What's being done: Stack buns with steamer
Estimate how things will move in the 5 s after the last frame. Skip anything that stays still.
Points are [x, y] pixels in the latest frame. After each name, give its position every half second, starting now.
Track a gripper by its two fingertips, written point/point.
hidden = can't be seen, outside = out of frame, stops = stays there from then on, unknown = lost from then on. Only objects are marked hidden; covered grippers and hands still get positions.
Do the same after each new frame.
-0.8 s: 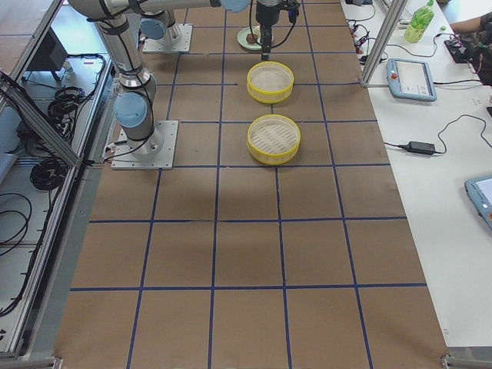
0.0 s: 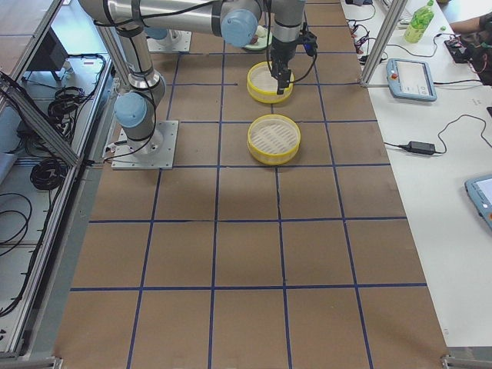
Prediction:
yellow steamer basket: [274, 139] [274, 139] [274, 139] [275, 138] [277, 136] [279, 134] [281, 123] [282, 110] [281, 98] [279, 86] [278, 75]
white bun: [260, 32] [260, 32] [260, 32] [262, 30] [265, 28] [268, 25] [272, 38] hidden hidden hidden hidden
right gripper: [280, 95]/[281, 89] [287, 143]/[289, 138] [280, 162]/[281, 156] [280, 162]/[280, 157] [282, 158]/[282, 154] [284, 154]/[284, 151] [285, 143]/[285, 140] [284, 128]/[284, 125] [282, 115]/[283, 112] [278, 103]/[278, 100] [273, 90]/[274, 87]
left gripper: outside [251, 11]/[254, 9] [250, 21]/[256, 18] [254, 24]/[260, 21] [259, 25]/[264, 22] [264, 25]/[268, 22] [269, 38]/[271, 35] [272, 54]/[273, 51] [269, 58]/[271, 55] [262, 49]/[264, 46] [255, 40]/[258, 37]

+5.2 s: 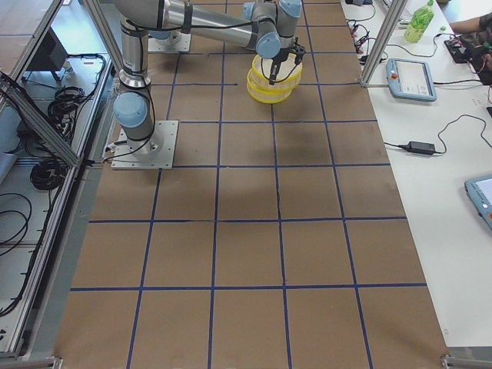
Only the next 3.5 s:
right gripper: [271, 85]/[272, 81] [271, 84]/[271, 81] [270, 84]/[271, 81] [269, 85]/[269, 81] [269, 85]/[270, 81] [272, 83]/[273, 79] [276, 82]/[277, 77] [264, 61]/[264, 57]
left gripper: [252, 37]/[255, 34] [256, 36]/[259, 32] [260, 34]/[263, 31] [270, 41]/[272, 38] [277, 48]/[279, 45] outside outside outside

